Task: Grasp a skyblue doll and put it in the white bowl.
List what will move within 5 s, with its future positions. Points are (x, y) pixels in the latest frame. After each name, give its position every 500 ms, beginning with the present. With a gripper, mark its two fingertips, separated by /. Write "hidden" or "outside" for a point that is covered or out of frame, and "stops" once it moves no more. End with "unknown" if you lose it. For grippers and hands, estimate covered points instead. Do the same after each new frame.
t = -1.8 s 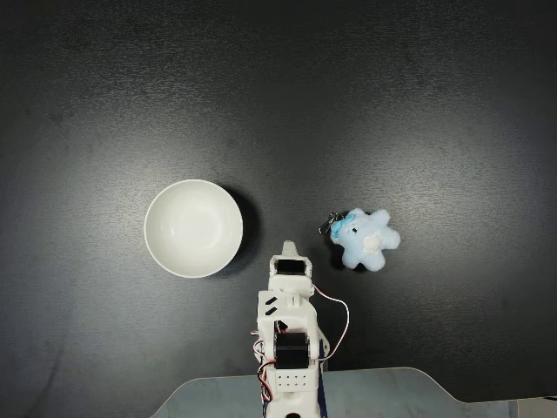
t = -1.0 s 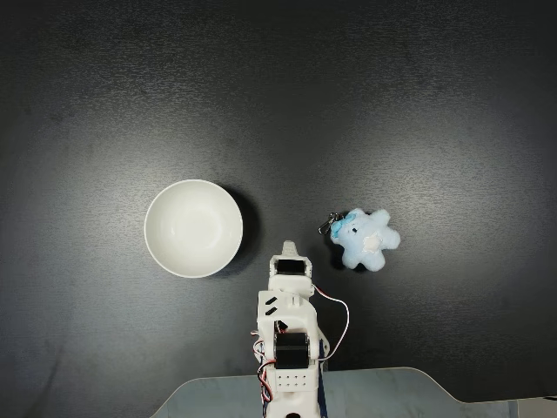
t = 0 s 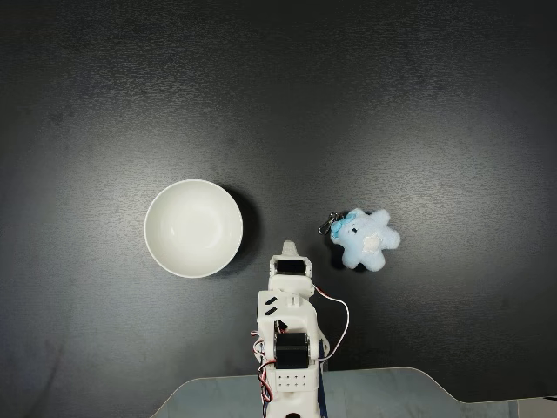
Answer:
white robot gripper: (289, 242)/(289, 246) (289, 242)/(289, 246) (289, 242)/(289, 246) (289, 239)/(289, 243) (288, 228)/(288, 232) (292, 216)/(292, 220) (322, 232)/(322, 236) (396, 253)/(396, 257) (389, 252)/(392, 255) (378, 247)/(382, 251) (374, 244)/(380, 251)

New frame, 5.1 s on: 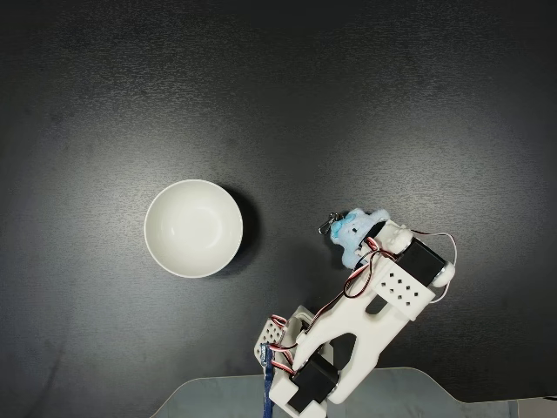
sky-blue plush doll: (365, 239) (365, 239) (365, 239) (365, 239) (365, 239) (365, 239) (365, 239) (365, 243) (365, 247) (365, 252) (314, 240)
white robot gripper: (373, 244)/(380, 251) (337, 210)/(380, 251) (337, 209)/(380, 251) (375, 199)/(393, 253) (365, 202)/(385, 255) (356, 202)/(377, 253) (354, 202)/(375, 253) (356, 212)/(375, 253) (360, 224)/(374, 253) (364, 236)/(373, 253) (312, 229)/(320, 242)

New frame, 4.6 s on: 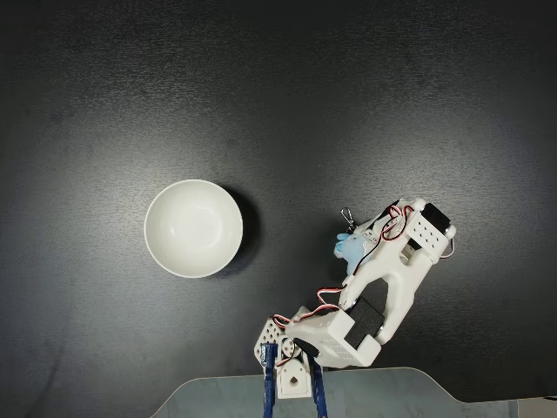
sky-blue plush doll: (366, 253) (302, 237) (238, 221) (196, 223) (168, 237) (172, 236) (186, 236) (188, 233) (191, 230) (198, 226) (193, 228)
white robot gripper: (365, 239)/(373, 253) (299, 227)/(307, 239) (234, 215)/(240, 226) (192, 219)/(198, 228) (165, 233)/(173, 242) (170, 233)/(178, 242) (178, 230)/(192, 242) (168, 218)/(195, 241) (157, 206)/(198, 240) (148, 199)/(199, 239) (213, 118)/(249, 199)

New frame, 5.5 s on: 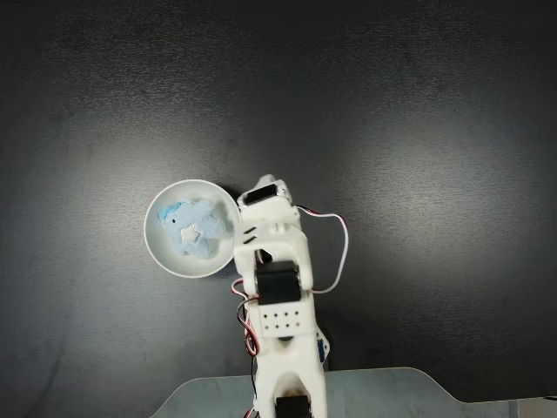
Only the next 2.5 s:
white robot gripper: (269, 176)/(271, 192) (311, 231)/(310, 237) (281, 244)/(281, 248) (278, 235)/(278, 239) (279, 238)/(279, 242) (279, 240)/(279, 244)

